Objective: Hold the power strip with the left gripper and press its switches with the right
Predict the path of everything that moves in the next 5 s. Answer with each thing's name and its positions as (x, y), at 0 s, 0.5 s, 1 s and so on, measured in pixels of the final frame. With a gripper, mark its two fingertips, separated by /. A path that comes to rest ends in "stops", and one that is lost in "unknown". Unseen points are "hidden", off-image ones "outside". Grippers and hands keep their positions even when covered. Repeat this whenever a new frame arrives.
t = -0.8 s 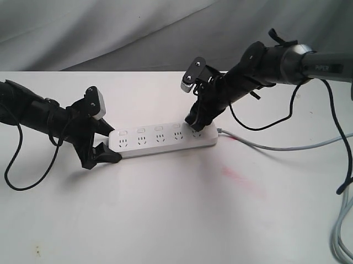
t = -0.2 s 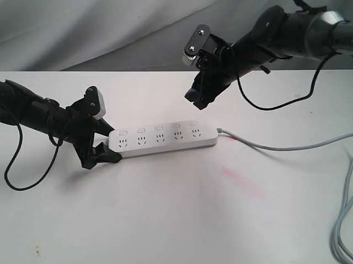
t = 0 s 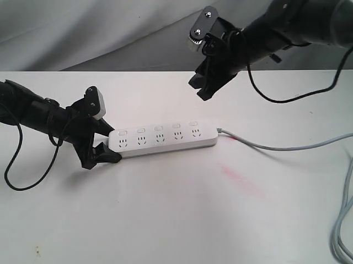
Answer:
robot's left gripper: (115, 135)/(121, 159) (115, 135)/(121, 159) (115, 135)/(121, 159) (115, 135)/(121, 159) (115, 135)/(121, 159) (115, 135)/(121, 159) (115, 135)/(121, 159) (115, 135)/(121, 159) (115, 135)/(121, 159) (115, 134)/(121, 159) (110, 114)/(119, 145)
robot's right gripper: (193, 85)/(199, 75) (231, 96)/(231, 96) (296, 110)/(296, 110) (319, 131)/(319, 131) outside outside outside stops

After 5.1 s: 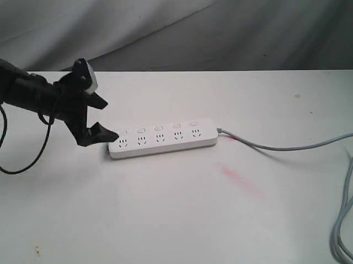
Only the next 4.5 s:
robot's left gripper: (108, 105)/(118, 137) (65, 71)/(82, 98) (45, 59)/(45, 59) (49, 31)/(49, 31) outside outside outside stops

